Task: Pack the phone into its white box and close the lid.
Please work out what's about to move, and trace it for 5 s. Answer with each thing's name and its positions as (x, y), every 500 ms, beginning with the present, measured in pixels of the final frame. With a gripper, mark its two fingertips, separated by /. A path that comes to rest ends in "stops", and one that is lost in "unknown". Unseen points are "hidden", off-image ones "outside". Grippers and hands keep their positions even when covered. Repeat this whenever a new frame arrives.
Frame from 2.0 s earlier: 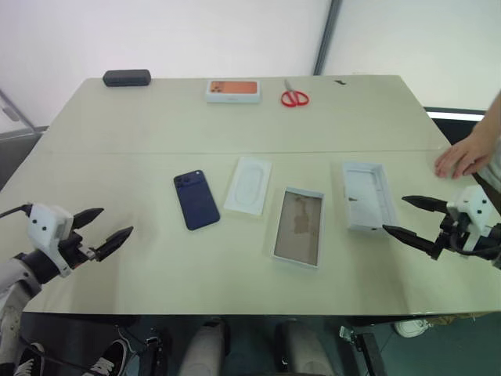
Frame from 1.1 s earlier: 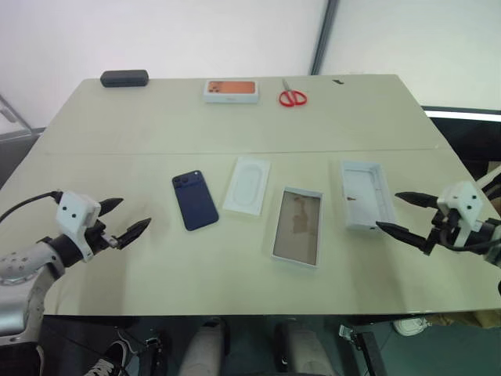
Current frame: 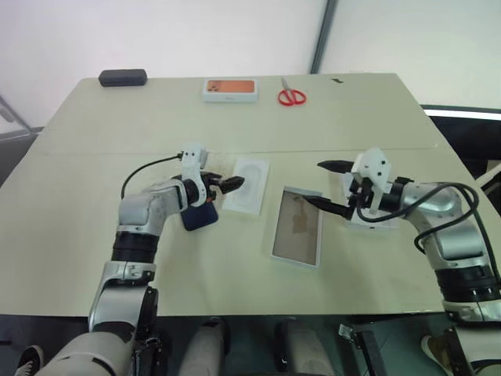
white insert tray: (248, 186) (248, 186) (250, 179) (249, 170) (249, 162) (250, 151) (271, 172) (280, 185) (277, 190) stops
white box base with brown interior: (299, 227) (299, 227) (299, 227) (299, 227) (295, 214) (283, 186) (280, 190) stops
left gripper: (223, 176)/(244, 179) (250, 186)/(256, 182) (245, 184)/(249, 181) (238, 178)/(240, 176) (235, 172)/(238, 170) (236, 163)/(239, 161) (257, 182)/(259, 180) (265, 193)/(268, 192) (266, 187)/(274, 183) (217, 158)/(241, 164) (212, 174)/(234, 192)
right gripper: (317, 164)/(302, 197) (314, 158)/(298, 191) (305, 191)/(295, 220) (294, 231)/(291, 256) (284, 241)/(284, 250) (273, 214)/(272, 219) (307, 197)/(300, 215) (320, 186)/(310, 210) (315, 184)/(305, 208) (273, 190)/(272, 193) (272, 196)/(270, 197)

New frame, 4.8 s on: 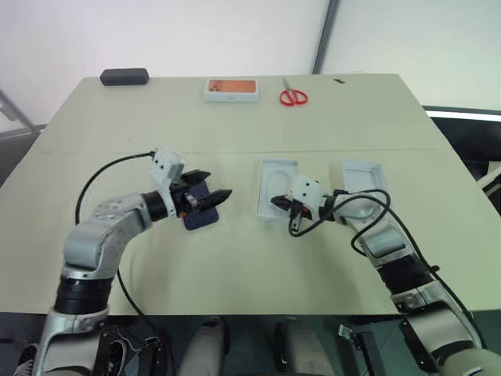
dark blue phone: (196, 200) (196, 200) (196, 200) (196, 200) (196, 200) (196, 200) (196, 200) (196, 200) (200, 196) (202, 193) (202, 191)
left gripper: (211, 173)/(233, 191) (214, 176)/(236, 195) (217, 176)/(237, 197) (216, 176)/(236, 197) (215, 176)/(235, 197) (204, 178)/(223, 193) (193, 189)/(205, 193) (182, 200)/(188, 193) (190, 200)/(202, 192) (198, 201)/(209, 193) (204, 204)/(211, 198)
right gripper: (272, 199)/(270, 201) (272, 191)/(271, 193) (276, 187)/(274, 189) (279, 193)/(277, 195) (275, 195)/(274, 197) (265, 184)/(263, 186) (243, 193)/(242, 196) (222, 202)/(221, 205) (220, 202)/(219, 205) stops

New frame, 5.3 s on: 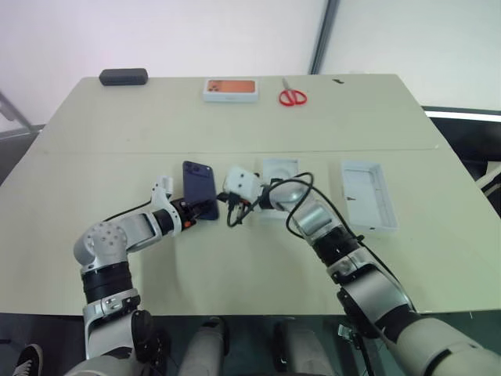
dark blue phone: (200, 190) (190, 185) (189, 179) (192, 178) (197, 179) (203, 179) (211, 181) (225, 192) (246, 205) (251, 207) (255, 211)
white insert tray: (280, 190) (280, 190) (280, 190) (279, 192) (271, 200) (260, 210) (252, 215) stops
white box base with brown interior: (280, 191) (280, 191) (280, 191) (279, 193) (271, 201) (260, 210) (252, 216) stops
left gripper: (207, 207)/(211, 204) (200, 201)/(204, 198) (201, 196)/(205, 192) (204, 195)/(208, 192) (208, 195)/(213, 192) (214, 196)/(219, 192) (222, 199)/(227, 195) (234, 213)/(238, 209) (252, 226)/(259, 221) (257, 223)/(271, 215) (251, 224)/(263, 219)
right gripper: (217, 196)/(215, 198) (243, 185)/(238, 205) (269, 201)/(265, 229) (271, 209)/(268, 230) (262, 219)/(261, 235) (251, 231)/(251, 248) (253, 225)/(251, 248) (287, 196)/(279, 227) (301, 200)/(290, 230) (300, 197)/(290, 226) (296, 197)/(286, 227)

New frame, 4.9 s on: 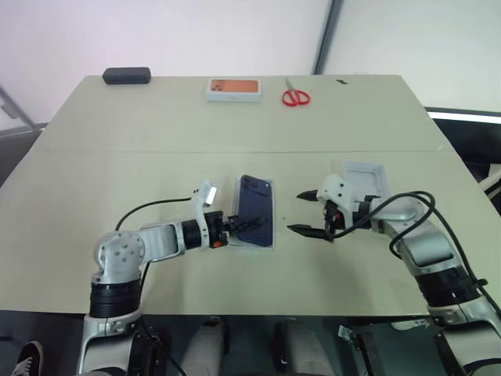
dark blue phone: (255, 211) (252, 213) (258, 212) (265, 210) (279, 206) (283, 204) (287, 201) stops
white box base with brown interior: (254, 215) (254, 215) (259, 213) (266, 211) (279, 208) (283, 205) (288, 203) stops
white box lid with blue phone picture: (369, 197) (369, 197) (369, 197) (369, 197) (369, 197) (369, 197) (369, 197) (380, 198) (394, 202) (402, 204) (402, 204)
left gripper: (253, 226)/(266, 220) (242, 219)/(250, 215) (244, 215)/(251, 212) (246, 210)/(251, 208) (256, 204)/(259, 204) (255, 202)/(261, 204) (254, 199)/(263, 205) (242, 188)/(260, 205) (235, 182)/(252, 204) (227, 178)/(241, 206) (227, 184)/(239, 215)
right gripper: (296, 197)/(287, 226) (294, 197)/(285, 227) (294, 200)/(287, 222) (294, 205)/(290, 216) (302, 204)/(301, 207) (313, 201)/(310, 207) (323, 198)/(320, 207) (339, 190)/(327, 212) (357, 189)/(342, 212) (373, 182)/(352, 199) (369, 202)/(355, 209)

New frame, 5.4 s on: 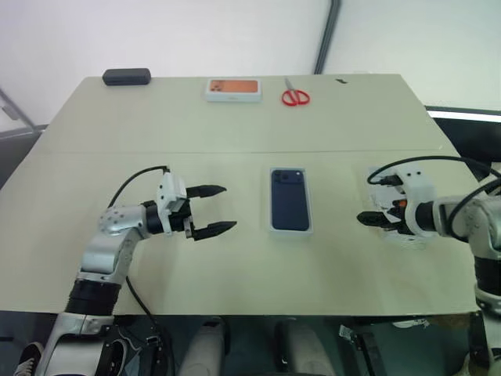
white box lid with blue phone picture: (402, 204) (398, 204) (367, 189) (304, 152) (265, 161) (246, 183) (259, 191) (273, 199) (279, 200) (285, 197) (291, 195)
left gripper: (227, 189)/(237, 222) (229, 183)/(241, 217) (228, 179)/(241, 212) (205, 161)/(225, 182) (209, 168)/(224, 180) (225, 186)/(229, 189) (251, 187)/(253, 189) (258, 190)/(260, 191) (251, 193)/(254, 195) (258, 193)/(260, 194) (264, 190)/(266, 191)
right gripper: (365, 217)/(357, 217) (372, 213)/(367, 211) (352, 200)/(349, 198) (299, 164)/(295, 162) (263, 171)/(260, 168) (244, 191)/(242, 189) (269, 181)/(271, 176) (300, 180)/(299, 180) (303, 186)/(302, 188) (306, 188)/(305, 190) (312, 187)/(310, 189)

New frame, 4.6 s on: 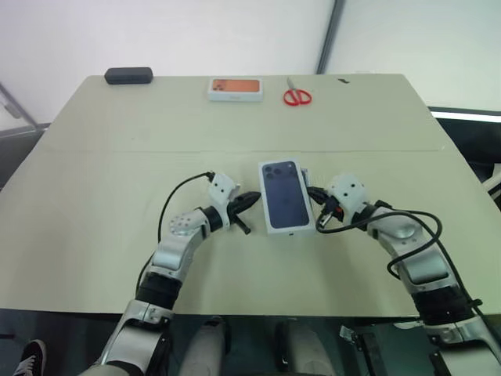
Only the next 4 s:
left gripper: (259, 193)/(261, 194) (265, 189)/(268, 190) (267, 189)/(269, 191) (266, 189)/(269, 191) (265, 190)/(268, 191) (267, 186)/(270, 188) (269, 184)/(272, 186) (271, 183)/(273, 184) (199, 184)/(216, 198)
right gripper: (307, 188)/(305, 190) (313, 186)/(312, 189) (315, 189)/(313, 191) (314, 190)/(313, 193) (314, 192)/(312, 194) (311, 192)/(310, 195) (307, 192)/(305, 195) (302, 193)/(301, 195) (325, 193)/(311, 212)

